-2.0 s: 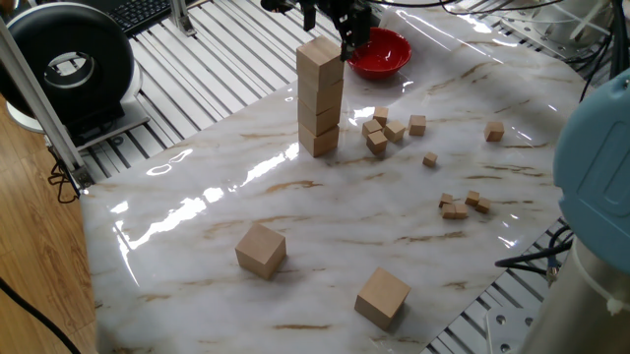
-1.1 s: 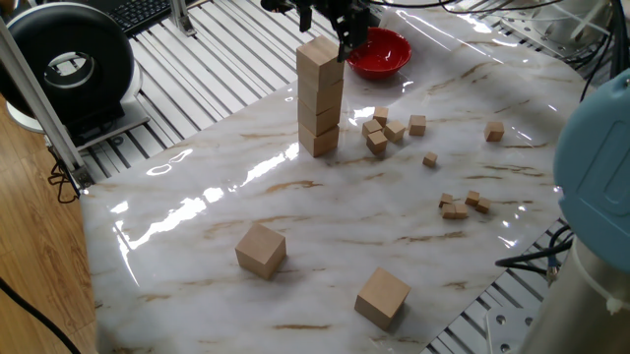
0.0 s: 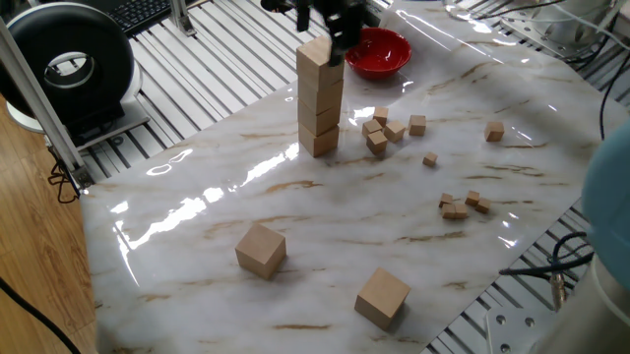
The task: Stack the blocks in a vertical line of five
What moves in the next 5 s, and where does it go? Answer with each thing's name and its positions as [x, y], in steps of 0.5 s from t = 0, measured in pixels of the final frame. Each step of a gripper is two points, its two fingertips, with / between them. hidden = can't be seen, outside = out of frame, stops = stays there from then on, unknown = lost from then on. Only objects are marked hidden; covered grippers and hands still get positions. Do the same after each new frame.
gripper: [331, 65]/[302, 35] [283, 97]/[265, 59] [237, 140]/[234, 96] [213, 176]/[223, 132] [212, 196]/[229, 155] [223, 203]/[239, 163] [239, 216]/[247, 174] [238, 222]/[244, 180] [229, 228]/[243, 188] [231, 239]/[251, 202] [240, 250]/[262, 208]

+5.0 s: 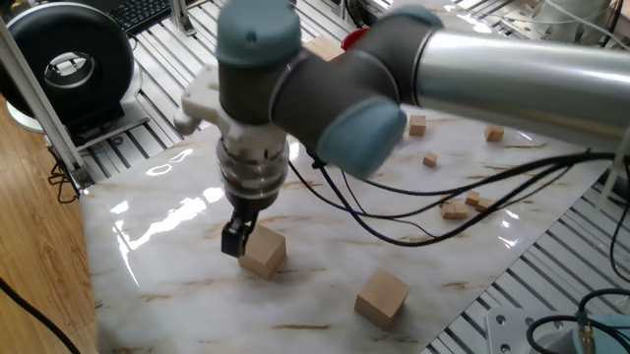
large wooden cube: [261, 251] [261, 251] [261, 251] [261, 251] [261, 251] [261, 251] [264, 250] [266, 249] [267, 237] [267, 218] [275, 209]
gripper: [240, 250]/[262, 208] [240, 256]/[263, 214] [240, 259]/[263, 217] [245, 262]/[269, 222] [246, 264]/[270, 227] [248, 261]/[269, 229] [248, 256]/[265, 231] [251, 254]/[267, 230] [252, 245]/[267, 221] [249, 228]/[263, 203] [257, 221]/[271, 193]

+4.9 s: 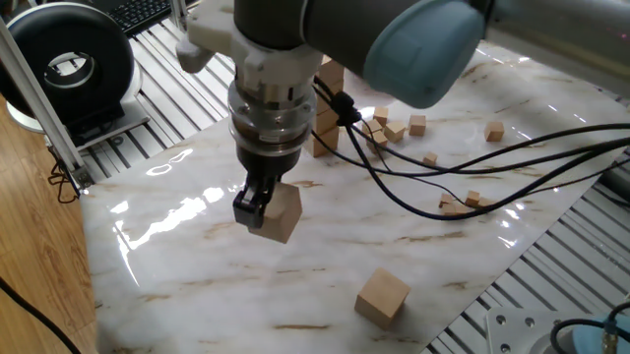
large wooden cube: [275, 211] [276, 198] [262, 198] [260, 195] [258, 192] [273, 146] [289, 102] [301, 90] [306, 80] [299, 75] [292, 69]
gripper: [256, 221]/[270, 194] [261, 208]/[275, 181] [243, 202]/[259, 180] [239, 202]/[254, 182] [240, 196]/[255, 175] [257, 146]/[269, 126] [283, 100]/[288, 80] [296, 94]/[300, 74] [287, 89]/[294, 71] [277, 81]/[287, 63] [278, 73]/[287, 55]

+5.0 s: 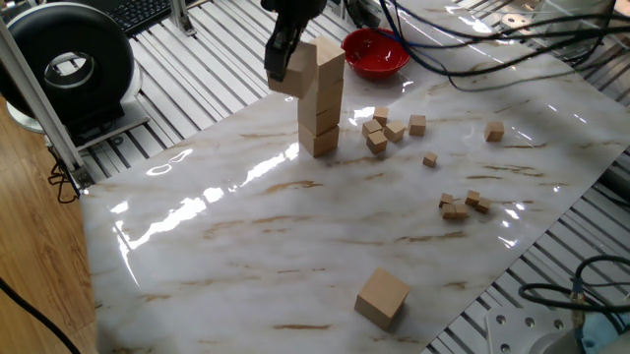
large wooden cube: [292, 69] [293, 51] [295, 12] [303, 10] [310, 8] [315, 8] [317, 21] [321, 27] [327, 32] stops
gripper: [277, 75]/[286, 58] [278, 52]/[286, 35] [285, 21]/[286, 2] [301, 5]/outside [313, 6]/outside [316, 18]/[299, 3] [315, 32]/[300, 17] [321, 37]/[305, 22] [327, 41]/[311, 26] [328, 44]/[312, 30] [330, 46]/[313, 31]

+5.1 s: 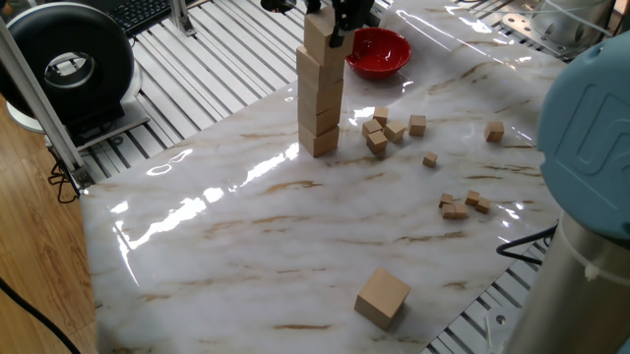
gripper: [329, 47]/[312, 32] [328, 48]/[310, 33] [326, 48]/[309, 33] [330, 46]/[312, 31] [332, 46]/[309, 27] [332, 46]/[308, 26] [336, 46]/[304, 21] [339, 39]/[304, 11] [341, 22]/outside [332, 6]/outside [328, 1]/outside

